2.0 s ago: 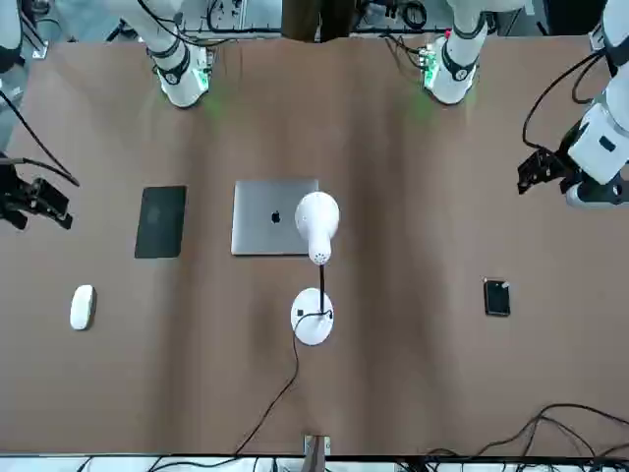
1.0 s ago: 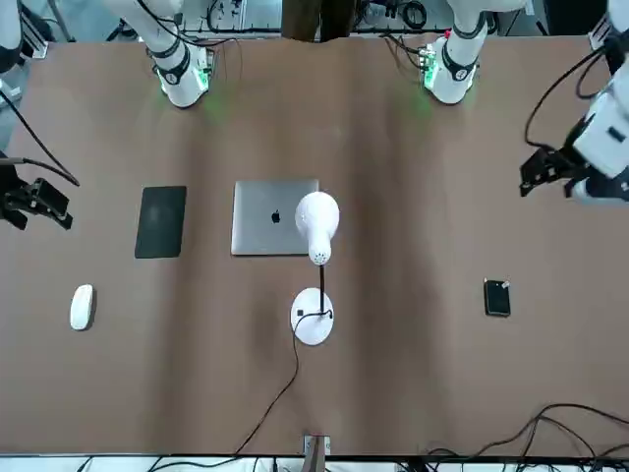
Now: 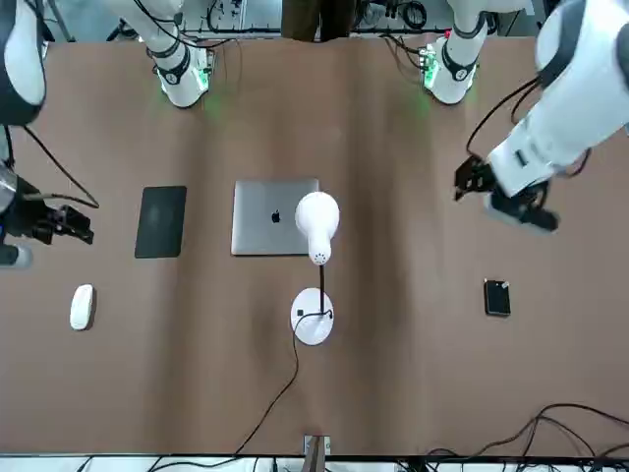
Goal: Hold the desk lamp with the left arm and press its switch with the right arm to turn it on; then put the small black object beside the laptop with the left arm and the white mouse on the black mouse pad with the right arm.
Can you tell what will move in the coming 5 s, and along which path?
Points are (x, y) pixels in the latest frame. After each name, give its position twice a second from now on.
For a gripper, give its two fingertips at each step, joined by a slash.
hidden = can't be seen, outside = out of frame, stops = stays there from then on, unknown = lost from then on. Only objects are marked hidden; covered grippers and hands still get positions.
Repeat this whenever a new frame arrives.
left gripper: (90, 240)/(48, 242) (122, 252)/(120, 264) (191, 282)/(189, 291) (254, 298)/(252, 306) (267, 301)/(265, 310) (280, 304)/(278, 314) (294, 307)/(292, 319) (300, 302)/(298, 314) stops
right gripper: (457, 199)/(488, 209) (403, 222)/(425, 242) (366, 237)/(386, 262) (361, 267)/(383, 288) (347, 275)/(370, 296) (333, 283)/(356, 303) (319, 290)/(342, 311) (318, 295)/(339, 316) (317, 300)/(336, 321) (317, 305)/(328, 320) (320, 309)/(328, 319)

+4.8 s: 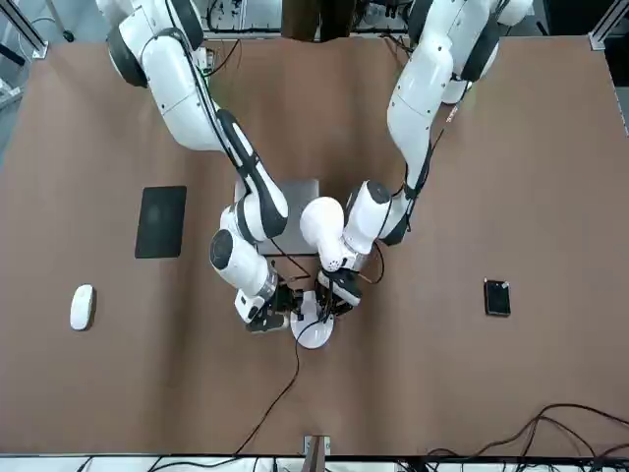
white desk lamp: (319, 270) (319, 269) (315, 264) (313, 262) (313, 262) (313, 262) (313, 262) (312, 262) (309, 259) (305, 253) (305, 252)
left gripper: (302, 302)/(300, 315) (301, 302)/(299, 315) (298, 300)/(296, 311) (297, 299)/(295, 310) (299, 298)/(296, 309) (300, 297)/(297, 308) (301, 296)/(297, 308) (298, 297)/(296, 309) (245, 306)/(244, 318) (165, 321)/(163, 332) (133, 316)/(125, 327)
right gripper: (320, 309)/(328, 319) (320, 309)/(328, 319) (315, 306)/(323, 314) (313, 305)/(321, 313) (313, 305)/(321, 313) (313, 305)/(321, 313) (313, 305)/(321, 313) (313, 305)/(321, 313) (311, 304)/(328, 314) (309, 299)/(335, 316) (325, 294)/(353, 311)

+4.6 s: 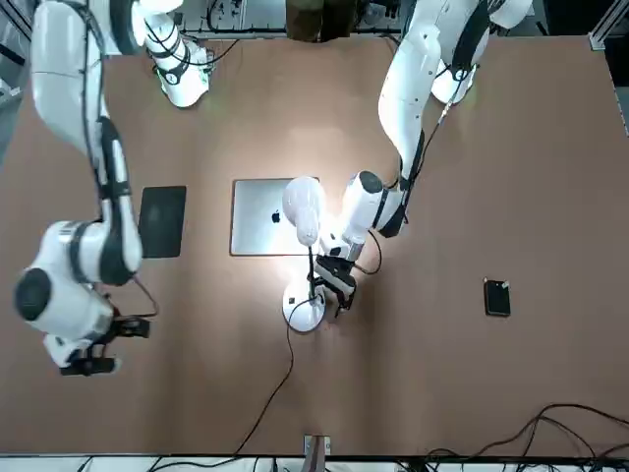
white computer mouse: (82, 307) (82, 307) (82, 307) (82, 307) (86, 306) (101, 296) (126, 267) (141, 239) (148, 228) stops
left gripper: (148, 324)/(146, 335) (129, 314)/(120, 325) (110, 303)/(94, 316) (95, 295)/(73, 308) (99, 298)/(76, 307) (112, 288)/(90, 296) (136, 260)/(115, 267) (151, 232)/(130, 239) (158, 222)/(138, 228) (161, 222)/(140, 229) (115, 230)/(107, 243)
right gripper: (309, 298)/(336, 317) (330, 293)/(358, 310) (351, 287)/(379, 303) (374, 285)/(403, 298) (429, 292)/(457, 301) (487, 296)/(511, 305) (490, 286)/(507, 298) (487, 288)/(508, 301) stops

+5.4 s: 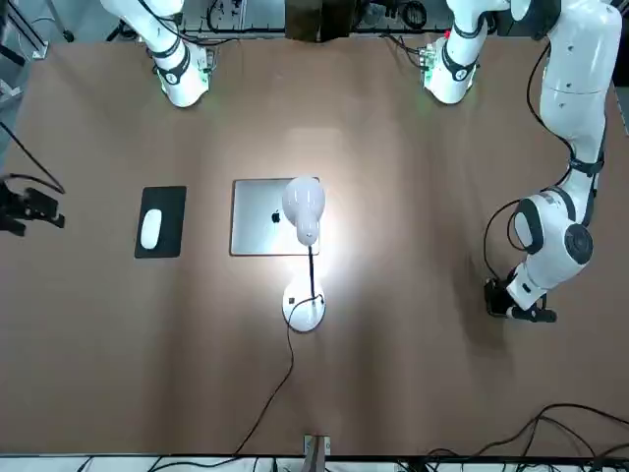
small black rectangular device: (498, 299) (495, 298) (441, 272) (388, 243) (360, 225) (353, 225) stops
left gripper: (62, 226)/(23, 234) (35, 206)/(0, 210) (52, 224)/(12, 231) (65, 233)/(22, 240) (69, 230)/(26, 237) (70, 230)/(27, 237) stops
right gripper: (486, 291)/(509, 303) (484, 290)/(506, 302) (428, 265)/(451, 275) (375, 238)/(399, 245) (345, 221)/(371, 226) (337, 221)/(365, 226) (339, 221)/(367, 227) (387, 231)/(412, 241) (451, 228)/(487, 236) (486, 189)/(529, 190) (497, 165)/(541, 163)

